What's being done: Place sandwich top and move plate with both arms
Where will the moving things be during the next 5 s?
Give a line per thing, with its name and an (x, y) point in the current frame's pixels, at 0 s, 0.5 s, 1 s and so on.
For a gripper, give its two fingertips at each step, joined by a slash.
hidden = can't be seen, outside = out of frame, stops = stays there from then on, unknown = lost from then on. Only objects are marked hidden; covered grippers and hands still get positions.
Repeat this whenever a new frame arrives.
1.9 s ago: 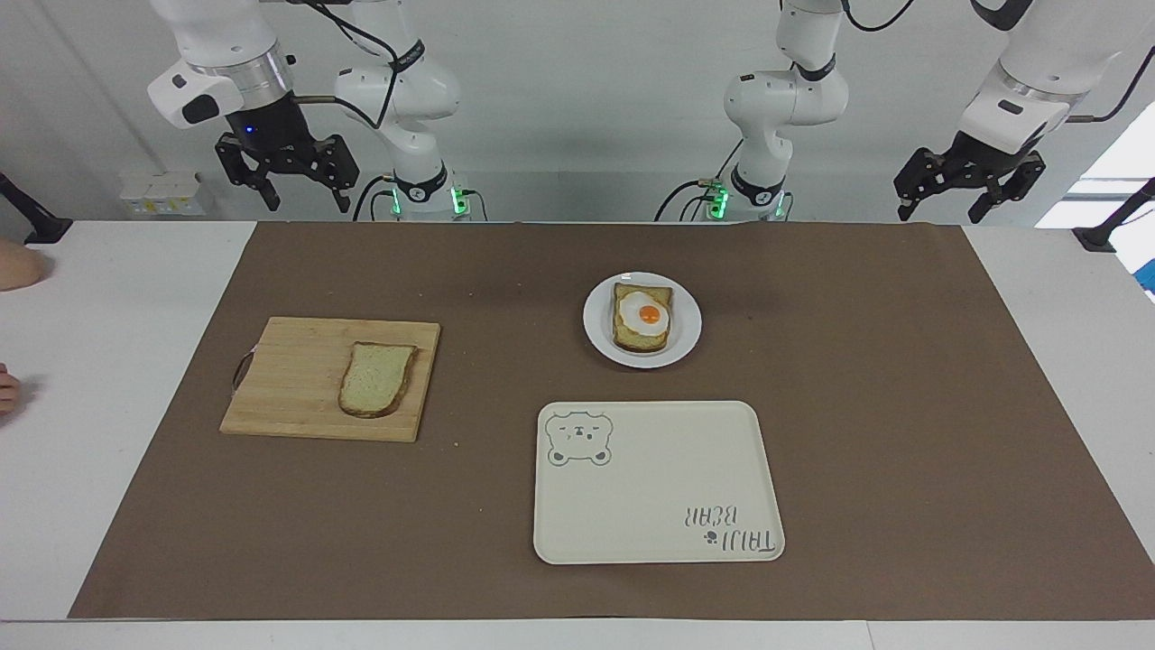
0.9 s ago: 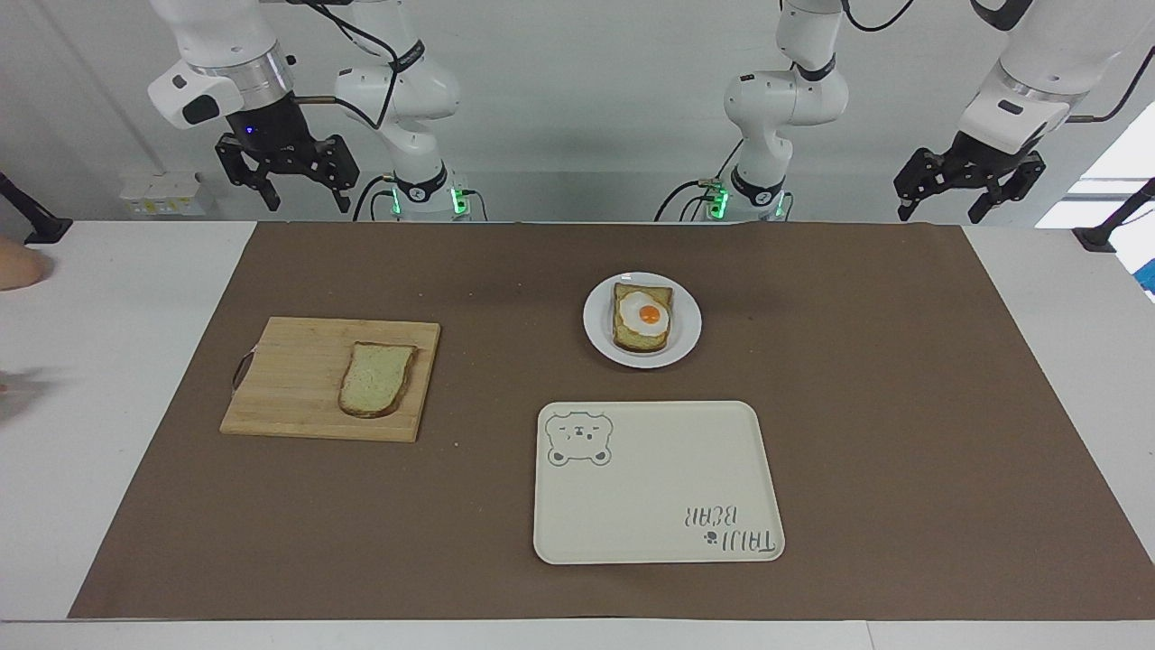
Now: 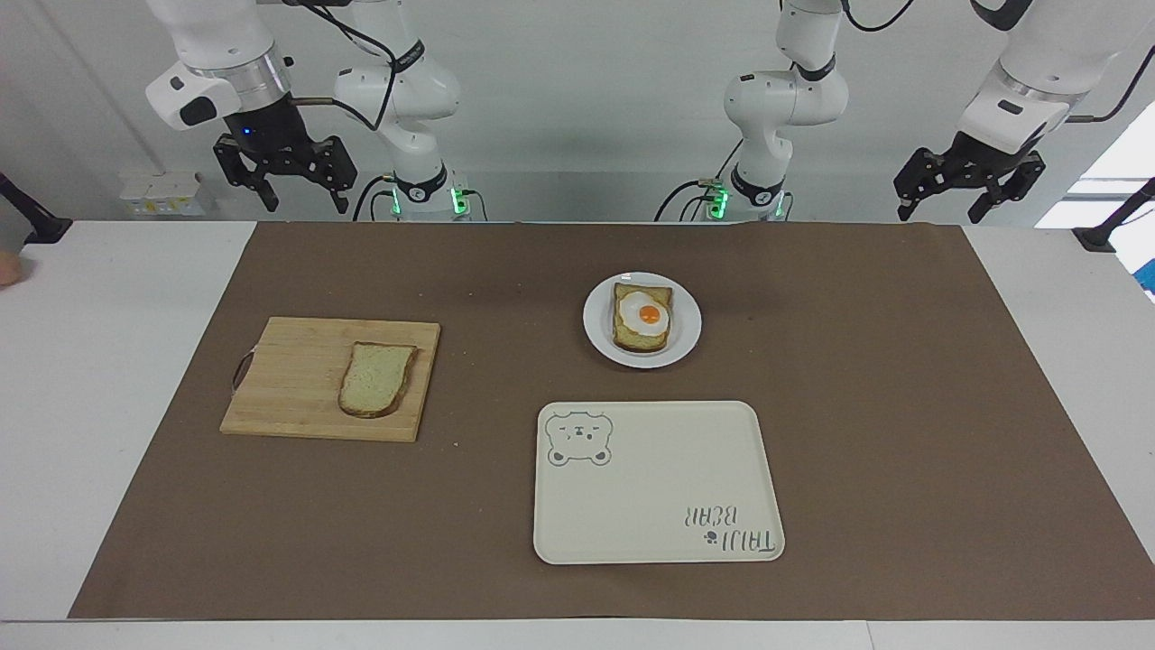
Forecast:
robot's right gripper: (276, 206)/(341, 208) (267, 207)/(332, 209) (267, 209)/(332, 210) (262, 212)/(328, 211) (249, 234)/(312, 230) (264, 307)/(324, 303) (288, 369)/(341, 367) (310, 382)/(357, 376) (315, 390)/(360, 383) (327, 397)/(371, 392) (327, 399)/(372, 394)

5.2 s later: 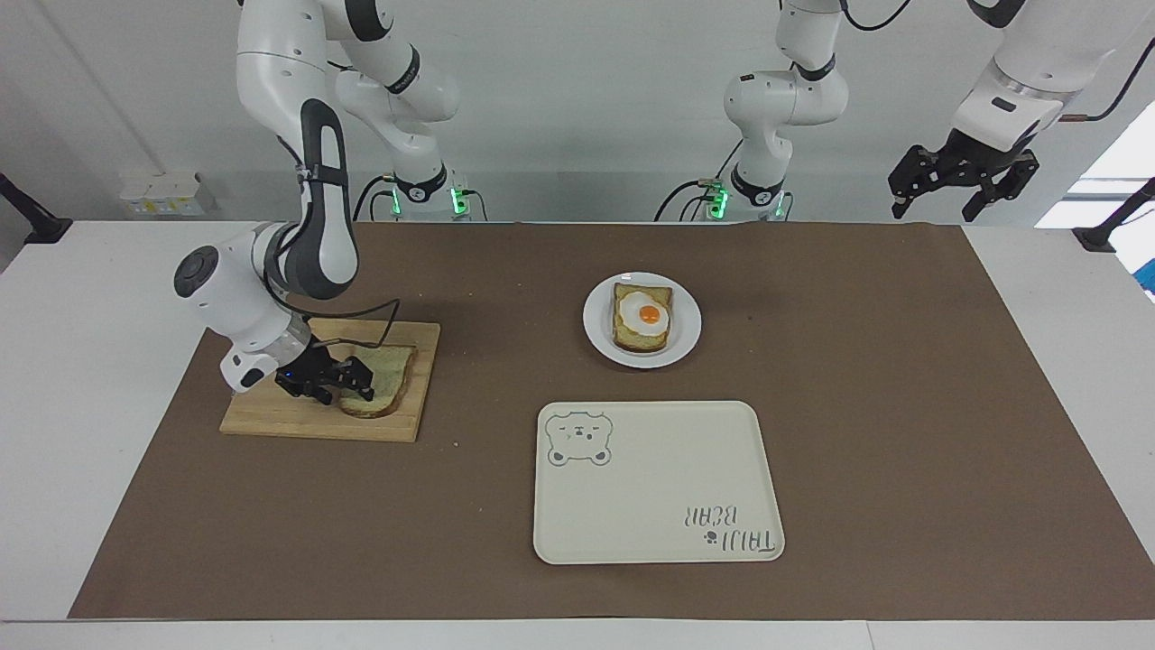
plain bread slice: (377, 379) (377, 380) (380, 379) (405, 360) (457, 322) (536, 299) (566, 286) (621, 281) (647, 283) (650, 293) (650, 300)
robot's right gripper: (329, 400)/(369, 395) (343, 403)/(355, 402) (347, 403)/(352, 402) (364, 385)/(370, 384) (427, 339)/(433, 338) (513, 315)/(519, 313) (571, 294)/(578, 293) (615, 279)/(621, 278) (628, 300)/(634, 298) (629, 308)/(634, 307) (628, 312)/(634, 310)

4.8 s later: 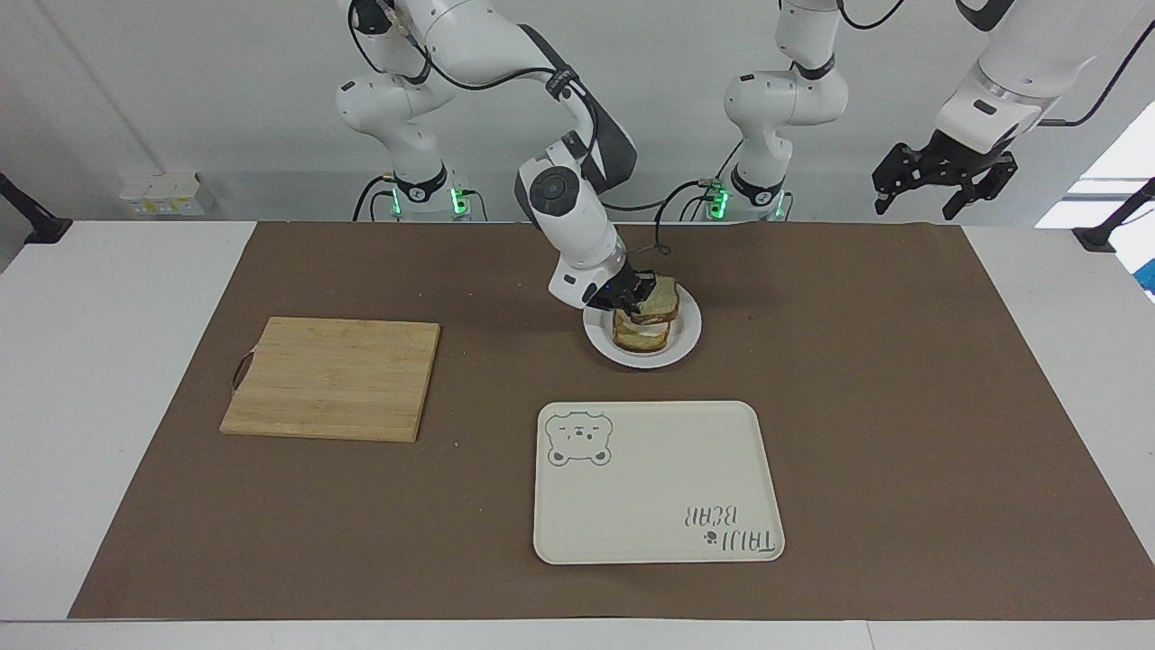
robot's left gripper: (883, 209)/(946, 213) (881, 209)/(944, 214) (860, 222)/(920, 228) (799, 258)/(850, 270) (744, 282)/(790, 296) (712, 303)/(755, 315) (681, 318)/(710, 327) (681, 319)/(703, 325) (675, 315)/(693, 320) (666, 311)/(680, 315) (666, 311)/(675, 314)
robot's right gripper: (629, 311)/(635, 310) (619, 314)/(641, 308) (600, 312)/(646, 296) (553, 303)/(603, 288) (493, 308)/(548, 298) (403, 285)/(461, 283) (366, 269)/(430, 270) (324, 236)/(390, 242) (275, 209)/(341, 218) (241, 191)/(305, 202) (239, 181)/(303, 191)

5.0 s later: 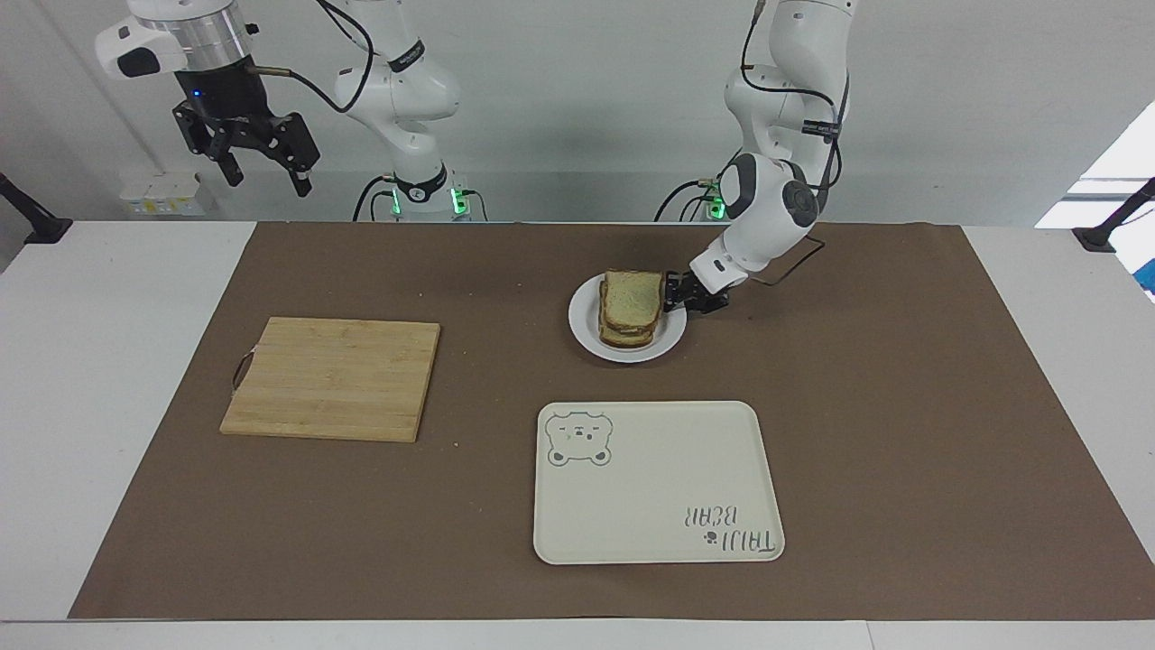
plain bread slice: (632, 302) (637, 302) (639, 303) (649, 312) (662, 312) (673, 324) (675, 387) (659, 440) (659, 450) stops
white round plate: (628, 316) (634, 316) (637, 318) (647, 326) (659, 327) (672, 341) (673, 405) (657, 458) (655, 468) stops
toast with fried egg: (628, 314) (634, 314) (637, 316) (647, 325) (659, 325) (670, 337) (671, 401) (657, 454) (655, 464) stops
robot's left gripper: (666, 311)/(676, 315) (672, 308)/(678, 310) (683, 311)/(687, 313) (691, 316)/(694, 318) (703, 317)/(705, 319) (721, 339)/(723, 341) (726, 389)/(728, 390) (707, 440)/(709, 442) (710, 447)/(716, 451) (738, 438)/(765, 452) (779, 417)/(820, 429)

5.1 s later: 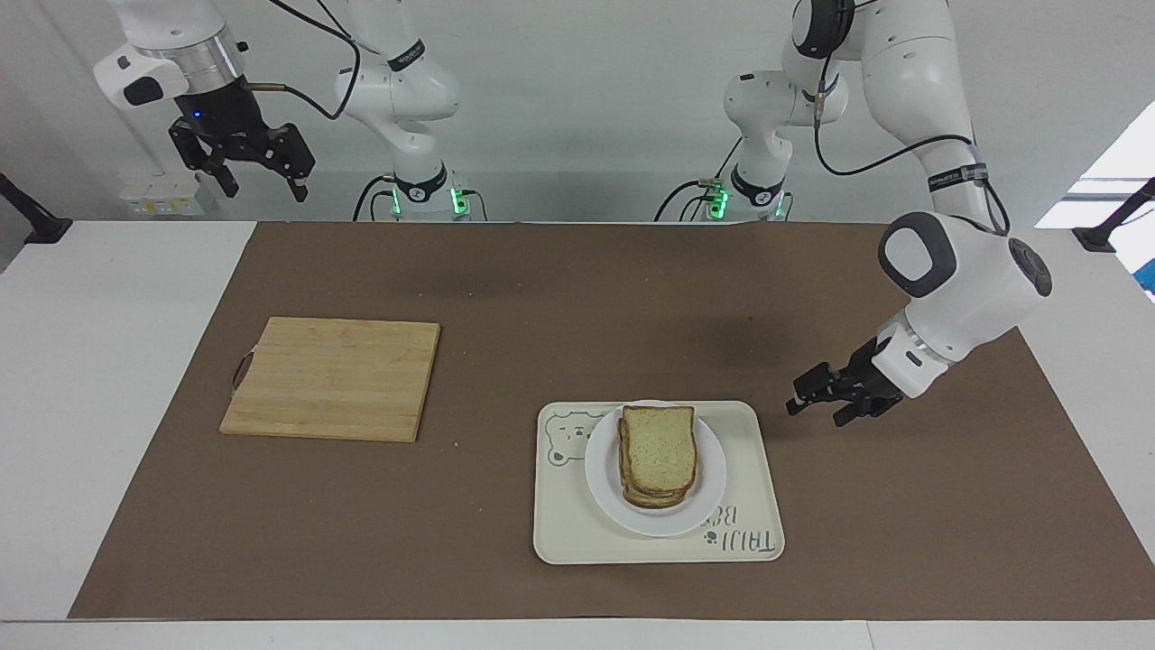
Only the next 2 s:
robot's left gripper: (794, 411)/(838, 421) (854, 348)/(909, 350) (884, 268)/(946, 266) (890, 233)/(954, 230) (890, 233)/(953, 231)

